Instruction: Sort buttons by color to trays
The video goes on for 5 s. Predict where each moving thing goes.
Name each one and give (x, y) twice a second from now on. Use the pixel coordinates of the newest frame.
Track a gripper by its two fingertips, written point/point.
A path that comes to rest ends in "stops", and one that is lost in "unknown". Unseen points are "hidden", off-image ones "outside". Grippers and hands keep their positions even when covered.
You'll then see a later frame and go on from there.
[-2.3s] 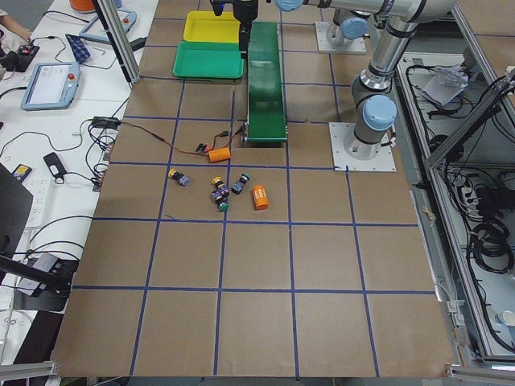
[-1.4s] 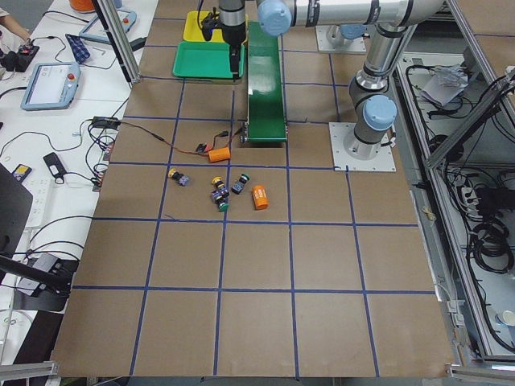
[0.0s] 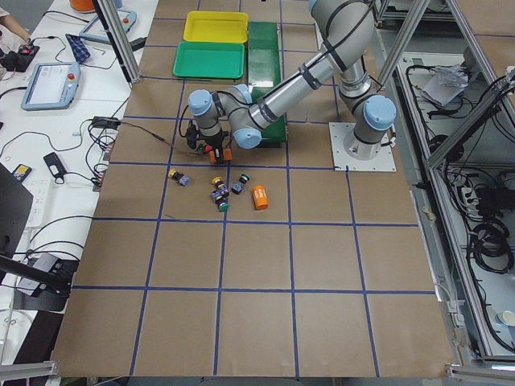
plain orange cylinder: (219, 154) (225, 139) (241, 125) (265, 114) (267, 109) (263, 106) (261, 102) (263, 98) (264, 95) (264, 92) hidden
green push button: (240, 183) (240, 183) (240, 183) (240, 183) (240, 183) (240, 183) (240, 183) (240, 183) (240, 181) (241, 179) (244, 164)
robot's left gripper: (223, 162)/(222, 153) (229, 148)/(224, 140) (254, 117)/(245, 113) (277, 113)/(267, 112) (271, 117)/(255, 112) (261, 133)/(248, 122) (246, 177)/(241, 160) (236, 187)/(231, 170) (239, 193)/(235, 176) (240, 189)/(237, 178) (243, 169)/(239, 159)

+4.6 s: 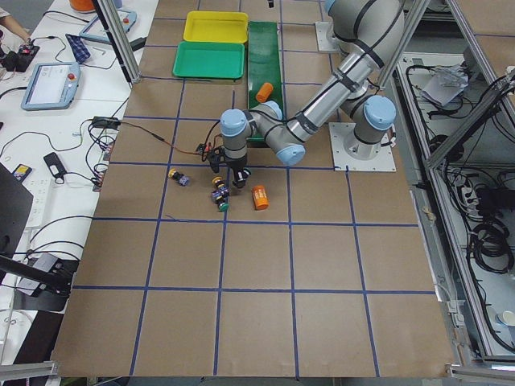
plain orange cylinder: (264, 92) hidden hidden (264, 83) (263, 80) (263, 77) (264, 75) (264, 72) (264, 69) hidden hidden
green push button: (241, 179) (245, 157) (252, 126) (258, 107) (261, 106) (264, 105) (264, 103) (264, 100) (264, 97) hidden hidden
orange cylinder with white text: (260, 197) (260, 197) (260, 197) (260, 197) (260, 197) (260, 197) (260, 197) (260, 198) (261, 200) (262, 173) (263, 144)
robot's left gripper: (241, 186)/(237, 176) (242, 161)/(238, 151) (242, 122)/(243, 113) (256, 113)/(259, 104) (253, 114)/(259, 101) (235, 140)/(240, 123) (247, 186)/(255, 166) (251, 200)/(263, 182) (254, 202)/(262, 190) (257, 186)/(263, 176) (246, 132)/(254, 123)

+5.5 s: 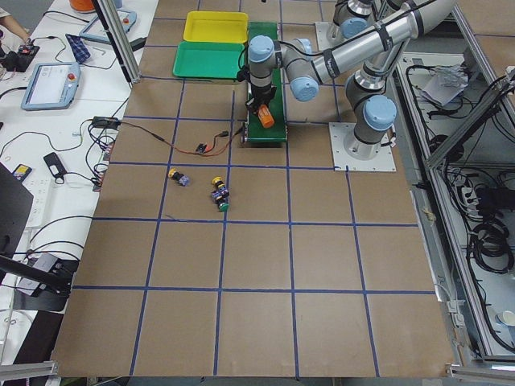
plain orange cylinder: hidden hidden hidden hidden hidden (263, 48) (263, 46) (262, 43) (262, 40) (262, 38) (262, 35)
green push button: hidden hidden (263, 81) (263, 78) (263, 76) (263, 73) (263, 71) (262, 68) hidden hidden hidden
orange cylinder with white text: (265, 116) (266, 113) (267, 109) (266, 106) (266, 103) (265, 100) (265, 97) (265, 95) (265, 92) (265, 89) (265, 86)
green push button: (220, 201) (220, 201) (220, 201) (220, 201) (220, 201) (221, 197) (221, 185) (223, 172) (243, 137) (257, 113) (262, 112)
robot's left gripper: (258, 115)/(267, 108) (248, 116)/(262, 103) (227, 148)/(235, 129) (219, 186)/(225, 166) (214, 209)/(227, 190) (216, 214)/(230, 197) (219, 208)/(226, 201) (221, 180)/(227, 172) (244, 136)/(248, 129) (263, 117)/(269, 111) (263, 116)/(274, 109)
robot's right gripper: (264, 5)/outside (267, 10)/outside (268, 10)/outside (267, 12)/(268, 1) (267, 13)/(267, 3) (266, 17)/(266, 6) (264, 27)/(263, 17) (261, 41)/(259, 31) (261, 56)/(258, 45) (260, 65)/(257, 54) (261, 70)/(259, 61)

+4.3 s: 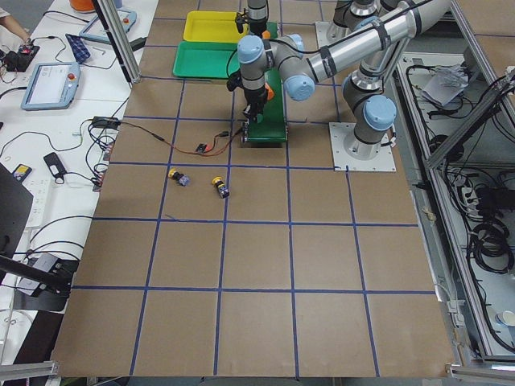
plain orange cylinder: (262, 39) (262, 36) (262, 34) (262, 31) (262, 29) (262, 27) (262, 24) (262, 22) (261, 20) (260, 17) (261, 15)
green push button: hidden hidden hidden hidden hidden (216, 44) (217, 49) (218, 55) stops
orange cylinder with white text: (266, 90) (265, 87) (265, 84) (265, 81) (264, 78) (264, 75) (264, 71) (264, 68) hidden hidden hidden
green push button: (256, 113) (260, 112) (265, 111) (269, 110) (268, 106) (268, 103) hidden hidden (267, 96) hidden hidden
yellow push button: (220, 187) (220, 187) (220, 187) (220, 187) (220, 187) (220, 187) (226, 173) (235, 154) (250, 128) (258, 117) (265, 108)
robot's left gripper: (257, 120)/(262, 114) (266, 116)/(274, 111) (253, 116)/(268, 105) (230, 144)/(244, 129) (214, 180)/(227, 163) (216, 194)/(228, 178) (223, 190)/(227, 184) (234, 160)/(239, 154) (258, 120)/(261, 114) (264, 109)/(265, 103) (267, 114)/(267, 102)
robot's right gripper: (261, 62)/(258, 51) (261, 70)/(258, 59) (262, 68)/(260, 63) (256, 58)/(255, 53) (233, 39)/(233, 34) (214, 48)/(215, 43) (211, 52)/(213, 48) (212, 55)/(215, 50) (210, 53)/(215, 43) (214, 37)/(221, 27) (225, 10)/(232, 1)

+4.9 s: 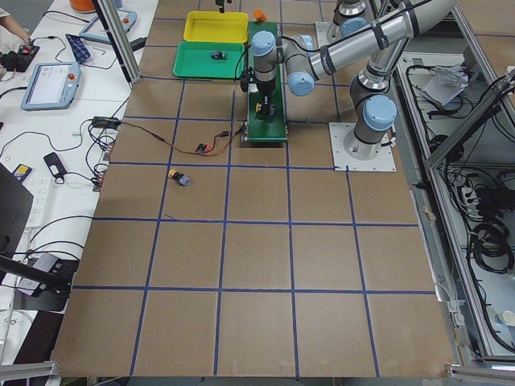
plain orange cylinder: (260, 15) (264, 14) (267, 14) (271, 14) (273, 14) (273, 14) (273, 14) (273, 14) (273, 14) hidden hidden
orange cylinder with white text: hidden hidden hidden (263, 53) (263, 52) (263, 49) (263, 46) (263, 44) (263, 42) stops
green push button: hidden hidden hidden (266, 79) (266, 77) (266, 75) hidden hidden hidden hidden (266, 61)
yellow push button: (265, 109) (265, 106) (265, 104) hidden hidden hidden hidden hidden hidden hidden (264, 80)
yellow push button: (179, 177) (179, 177) (179, 177) (179, 177) (181, 172) (186, 163) (207, 145) (238, 124) (259, 117) (266, 114) (266, 113)
robot's left gripper: (267, 113)/(268, 103) (249, 111)/(250, 94) (203, 141)/(206, 123) (177, 177)/(183, 158) (178, 186)/(185, 168) (183, 178)/(186, 170) (205, 152)/(207, 144) (243, 127)/(244, 119) (266, 119)/(266, 111) (267, 120)/(267, 111) (249, 94)/(250, 77)
robot's right gripper: (222, 15)/(229, 6) (239, 2)/outside (245, 3)/outside (250, 4)/outside (255, 6)/outside (255, 7)/outside (255, 8)/(269, 1) (256, 14)/(271, 8) (255, 25)/(271, 20) (254, 40)/(270, 34) (254, 50)/(270, 43)

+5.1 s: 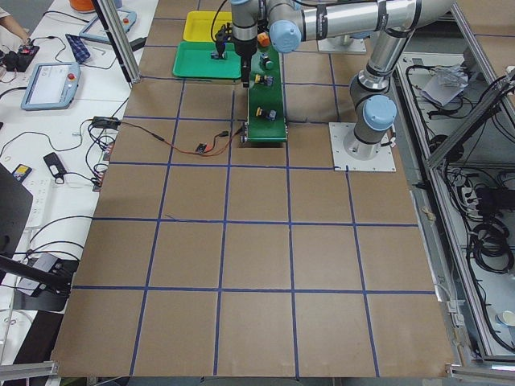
orange cylinder with white text: (262, 38) (262, 35) (262, 33) (262, 31) (262, 29) (262, 27) (262, 25) (262, 23) (261, 20) (261, 18) (260, 16)
green push button: (266, 61) (265, 59) (263, 56) (258, 55) hidden hidden hidden hidden (202, 67) stops
yellow push button: (264, 80) (263, 77) (263, 75) (263, 72) (263, 70) (263, 67) (263, 65) (263, 62) (263, 60) (263, 58) (263, 56)
yellow push button: (266, 113) (266, 111) (266, 108) (266, 105) (266, 102) (266, 99) (266, 97) (266, 94) (265, 91) (265, 88) (265, 86)
robot's left gripper: (247, 89)/(248, 73) (240, 62)/(242, 46) (228, 58)/(230, 43) (226, 56)/(228, 41) (227, 57)/(229, 42) (226, 56)/(228, 41) (226, 53)/(228, 37) stops
robot's right gripper: (254, 50)/(270, 44) (255, 57)/(271, 50) (254, 64)/(265, 59) (251, 54)/(257, 52) (243, 45)/(249, 42) (217, 41)/(222, 38) (210, 46)/(219, 40) (210, 32)/(220, 24) (231, 15)/(238, 5) (251, 31)/(255, 20) (255, 45)/(257, 33)

